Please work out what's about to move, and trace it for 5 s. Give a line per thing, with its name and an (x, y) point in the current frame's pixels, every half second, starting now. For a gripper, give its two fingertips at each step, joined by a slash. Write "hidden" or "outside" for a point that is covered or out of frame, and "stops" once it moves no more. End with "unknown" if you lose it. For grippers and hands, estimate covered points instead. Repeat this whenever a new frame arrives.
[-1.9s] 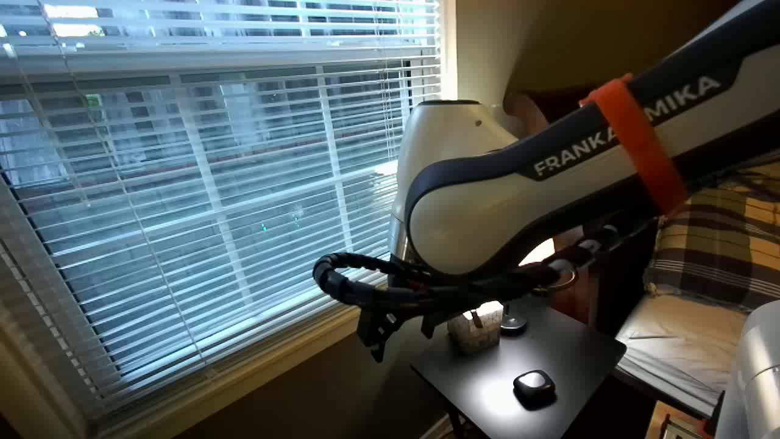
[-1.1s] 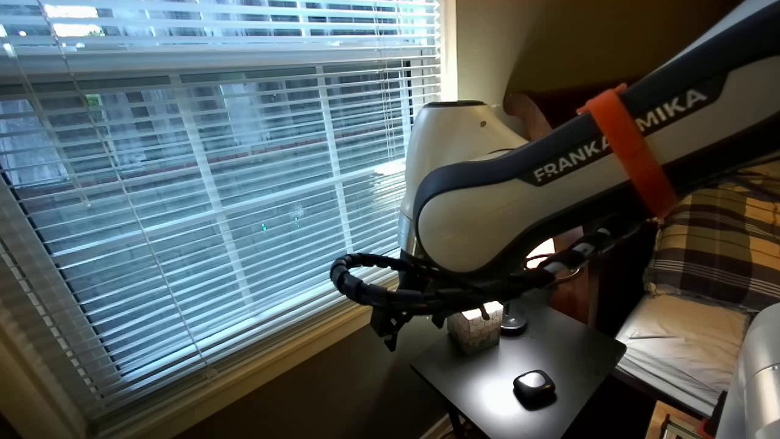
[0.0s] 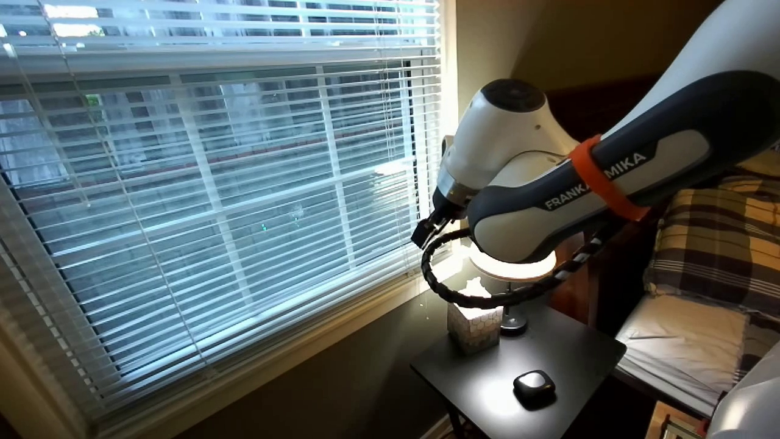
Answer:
white window blinds: (225, 168) (225, 168) (225, 168) (225, 168) (225, 168) (225, 168) (225, 168) (225, 168) (223, 158) (221, 148) (219, 141)
white blind pull cord: (413, 156) (413, 156) (413, 156) (413, 156) (413, 156) (416, 157) (418, 158) (421, 159) (429, 168) (438, 177) (444, 183)
gripper: (447, 221)/(421, 245) (447, 211)/(422, 236) (427, 178)/(396, 194) (432, 128)/(399, 136) (422, 128)/(391, 131) (409, 133)/(397, 134) (403, 147)/(402, 147) (427, 167)/(426, 168) (449, 212)/(449, 212) (464, 240)/(463, 241) (465, 243)/(464, 243)

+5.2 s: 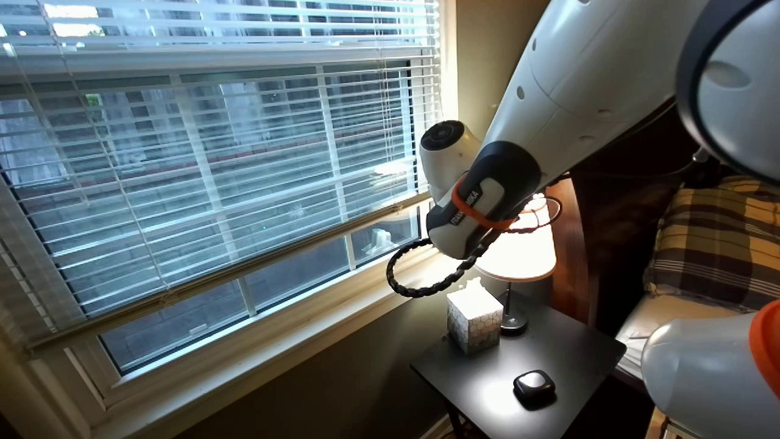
white window blinds: (219, 141) (217, 128) (216, 110) (216, 98) (224, 163) stops
white blind pull cord: (444, 183) (459, 196) (475, 210) (489, 214) (477, 171) (425, 158) (411, 156) (420, 156) (417, 156) stops
gripper: (467, 242)/(466, 242) (489, 259)/(488, 260) (498, 291)/(497, 291) (520, 310)/(520, 311) (529, 316)/(514, 330) (521, 305)/(495, 330) (517, 304)/(491, 329) (458, 259)/(432, 279) (395, 179)/(368, 197) (383, 162)/(356, 180) (379, 161)/(352, 180)

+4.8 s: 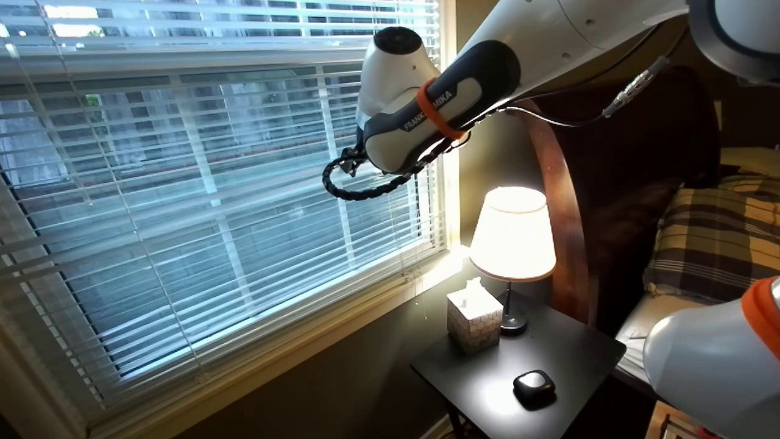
gripper: (379, 158)/(352, 176) (378, 158)/(350, 179) (382, 106)/(352, 124) (398, 89)/(366, 108) (405, 67)/(372, 83) (410, 60)/(377, 75) (405, 63)/(390, 69) (394, 67)/(393, 67) (394, 67)/(390, 69) (409, 62)/(385, 72) (422, 58)/(390, 69)

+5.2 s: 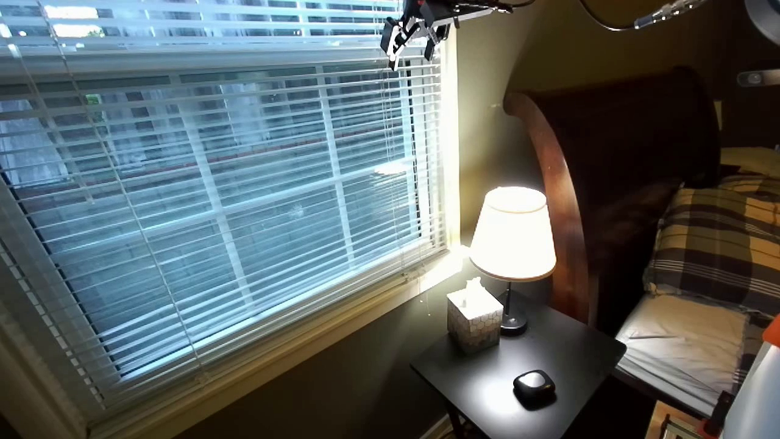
white window blinds: (225, 168) (225, 168) (225, 168) (225, 168) (225, 168) (225, 166) (224, 161) (222, 155) (220, 144) (217, 130) (216, 113)
white blind pull cord: (414, 156) (413, 156) (412, 156) (413, 156) (416, 156) (423, 157) (435, 159) (448, 160) (457, 164) (464, 170) (468, 173)
gripper: (427, 57)/(395, 67) (425, 63)/(405, 67) (410, 62)/(396, 64) (399, 66)/(396, 67) (399, 69)/(399, 70) (435, 89)/(435, 89) (452, 123)/(452, 123) (453, 143)/(452, 143) (453, 146)/(453, 146) (465, 187)/(465, 187) (466, 219)/(466, 219)

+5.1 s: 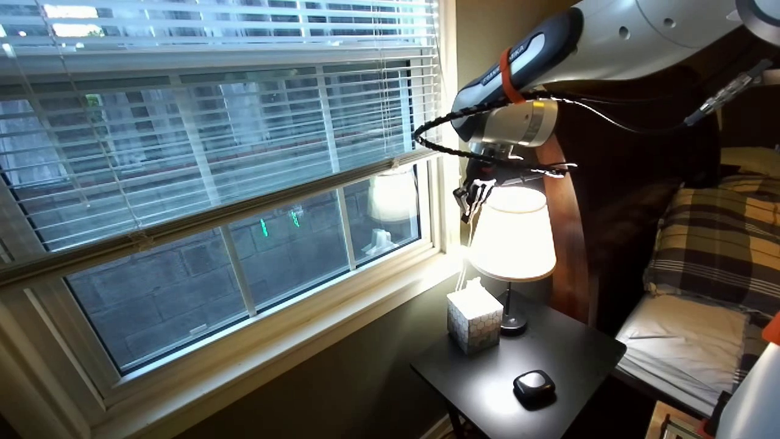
white blind pull cord: (468, 173) (469, 175) (465, 175) (460, 174) (456, 173) (450, 171) (444, 169) (447, 168) (470, 167) (495, 163) (512, 161)
gripper: (467, 222)/(467, 222) (474, 237)/(474, 237) (465, 237)/(465, 237) (460, 230)/(460, 230) (456, 225)/(456, 226) (452, 215)/(452, 215) (444, 203)/(444, 203) (445, 192)/(445, 192) (468, 177)/(468, 178) (495, 164)/(494, 165) (515, 166)/(515, 167)

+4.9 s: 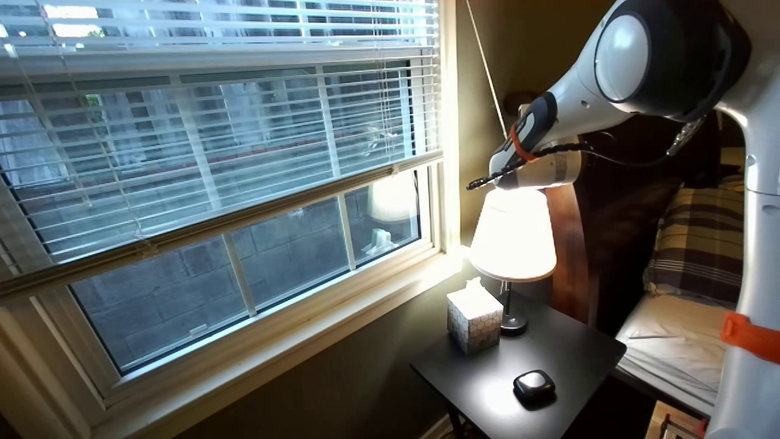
white window blinds: (217, 115) (216, 93) (215, 81) stops
white blind pull cord: (509, 161) (525, 163) (532, 166) (528, 166) (525, 165) (523, 165) (515, 165) (504, 164) (496, 158) (484, 156) (452, 169)
gripper: (512, 164)/(512, 165) (532, 185)/(532, 185) (543, 203)/(543, 203) (538, 206)/(538, 206) (530, 207)/(530, 207) (530, 204)/(530, 204) (533, 195)/(532, 195) (526, 187)/(526, 187) (527, 180)/(519, 185) (513, 153)/(493, 169) (490, 152)/(467, 167)

